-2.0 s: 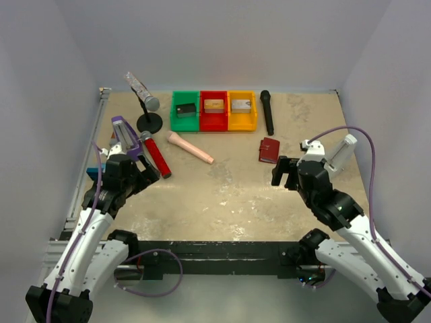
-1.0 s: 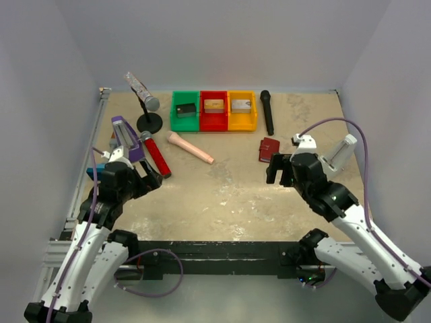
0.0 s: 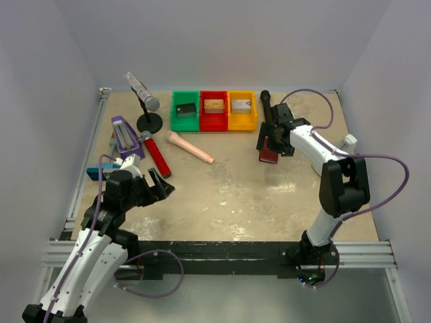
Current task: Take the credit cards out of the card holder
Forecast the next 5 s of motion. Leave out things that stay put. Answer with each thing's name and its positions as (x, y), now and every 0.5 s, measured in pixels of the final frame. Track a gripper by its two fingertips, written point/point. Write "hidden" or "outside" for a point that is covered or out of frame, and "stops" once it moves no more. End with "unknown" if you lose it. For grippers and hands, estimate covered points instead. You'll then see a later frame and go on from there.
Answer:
red leather card holder: (269, 150) (269, 150) (269, 150) (269, 150) (269, 150) (269, 150) (269, 150) (269, 150) (270, 150) (271, 151) (262, 165)
robot's left gripper: (157, 194)/(174, 187) (160, 196)/(176, 189) (163, 195)/(178, 188) (202, 174)/(217, 171) (244, 153)/(254, 150) (258, 152)/(270, 148) (255, 155)/(267, 151) (259, 155)/(267, 153) (261, 156)/(265, 155) (263, 157)/(264, 156) (257, 159)/(258, 159)
robot's right gripper: (261, 150)/(281, 154) (261, 147)/(279, 150) (261, 148)/(280, 151) (269, 157)/(289, 164) (275, 176)/(294, 183) (274, 187)/(293, 192) stops

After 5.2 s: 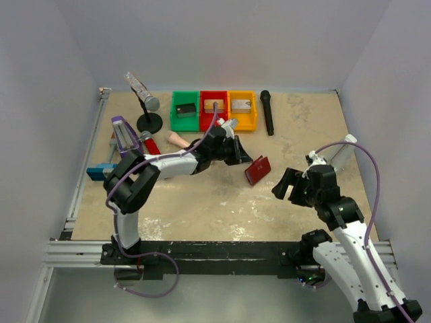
red leather card holder: (258, 171) (253, 176) (253, 176) (254, 176) (254, 176) (246, 180) (233, 187) (226, 187) stops
robot's left gripper: (252, 160)/(252, 160) (230, 182)/(236, 182) (240, 165)/(251, 165) (239, 170)/(249, 171) (243, 176)/(245, 176) (240, 181)/(240, 181) (222, 198)/(222, 198) (214, 189)/(218, 188) (209, 188)/(220, 184) (210, 191)/(219, 188) (217, 193)/(221, 192)
robot's right gripper: (273, 189)/(291, 195) (268, 193)/(286, 197) (266, 194)/(283, 199) (264, 193)/(282, 198) (264, 192)/(282, 198) (265, 192)/(282, 197) (262, 194)/(279, 199) (257, 200)/(274, 202) (251, 199)/(270, 197) stops

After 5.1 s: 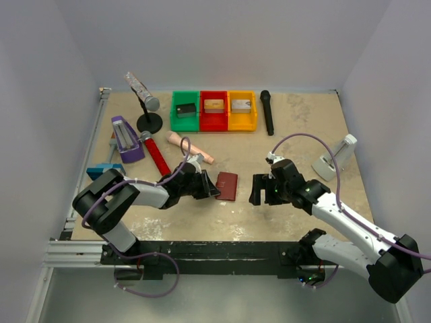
red leather card holder: (226, 186) (220, 185) (215, 184) hidden hidden hidden hidden (216, 188) (216, 188) (217, 189) (219, 190)
robot's left gripper: (218, 193)/(220, 193) (215, 191)/(215, 191) (205, 188)/(205, 188) (196, 179)/(196, 179) (201, 185)/(201, 185) (210, 187)/(215, 189) (210, 186)/(222, 191) (196, 187)/(198, 187) (201, 188)/(201, 188) (203, 188)/(204, 188) (206, 194)/(208, 194)
robot's right gripper: (250, 200)/(269, 199) (250, 200)/(269, 199) (246, 195)/(265, 195) (246, 194)/(264, 195) (250, 200)/(268, 200) (252, 203)/(270, 203) (252, 203)/(271, 203) (242, 202)/(257, 203) (237, 200)/(249, 203) stops

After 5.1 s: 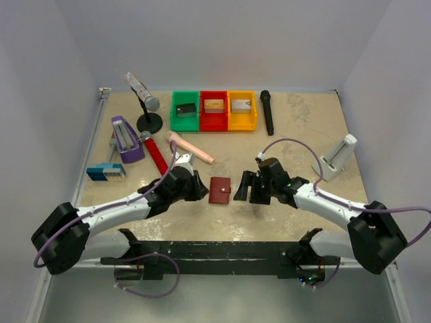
red leather card holder: (220, 190) (220, 190) (220, 190) (220, 190) (218, 191) (217, 192) (224, 190) (233, 193) (234, 202) (231, 207) (228, 207)
robot's left gripper: (204, 191)/(208, 190) (202, 196)/(204, 196) (202, 197)/(204, 196) (202, 197)/(204, 196) (203, 197)/(205, 196) (203, 196)/(205, 196) (198, 196)/(201, 195) (188, 186)/(197, 185) (201, 183)/(208, 190) (210, 188)/(211, 199) (216, 195)/(216, 207)
robot's right gripper: (234, 198)/(249, 201) (229, 196)/(243, 198) (223, 188)/(237, 192) (225, 181)/(234, 184) (223, 183)/(228, 185) (224, 184)/(224, 184) (229, 182)/(229, 182) (238, 182)/(238, 182) (240, 194)/(240, 194) (238, 199)/(238, 199) (233, 198)/(233, 198)

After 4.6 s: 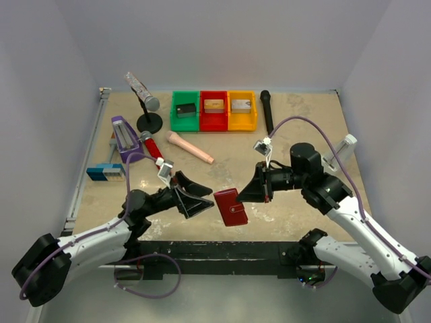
red leather card holder: (230, 207) (227, 207) (225, 206) (225, 206) (224, 206) (227, 196) (225, 189) (221, 188) (218, 187) stops
robot's left gripper: (212, 191)/(213, 202) (217, 195)/(216, 208) (217, 197)/(215, 207) (216, 199)/(215, 204) (216, 201)/(216, 203) (219, 191)/(220, 192) (212, 186)/(214, 186) (210, 182)/(212, 180) stops
robot's right gripper: (236, 199)/(236, 199) (232, 198)/(232, 198) (231, 197)/(231, 197) (230, 197)/(230, 197) (231, 197)/(231, 197) (240, 190)/(251, 180) (240, 186)/(256, 173) (224, 188)/(236, 178) (217, 189)/(227, 180) stops

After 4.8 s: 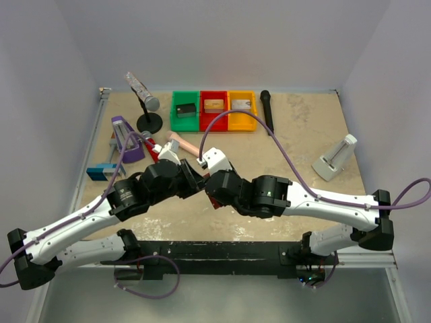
red leather card holder: (217, 188) (217, 190) (217, 189) (218, 188) (218, 187) (215, 186) (213, 189) (218, 200) (223, 207) (223, 210) (224, 215)
robot's left gripper: (209, 183)/(211, 182) (210, 185)/(212, 183) (209, 184)/(212, 183) (208, 184)/(210, 182) (208, 183)/(210, 182) (206, 182)/(208, 181) (204, 185)/(206, 186) (210, 194)/(211, 197) (215, 202)/(214, 204) (214, 201)/(213, 204) (216, 205)/(214, 207)
robot's right gripper: (217, 189)/(226, 181) (219, 187)/(226, 182) (220, 186)/(221, 185) (222, 184)/(222, 184) (230, 178)/(230, 178) (235, 179)/(247, 172) (222, 203)/(227, 196) (230, 201)/(234, 196) (234, 204)/(237, 198) (237, 208)/(241, 198) (234, 208)/(237, 198)

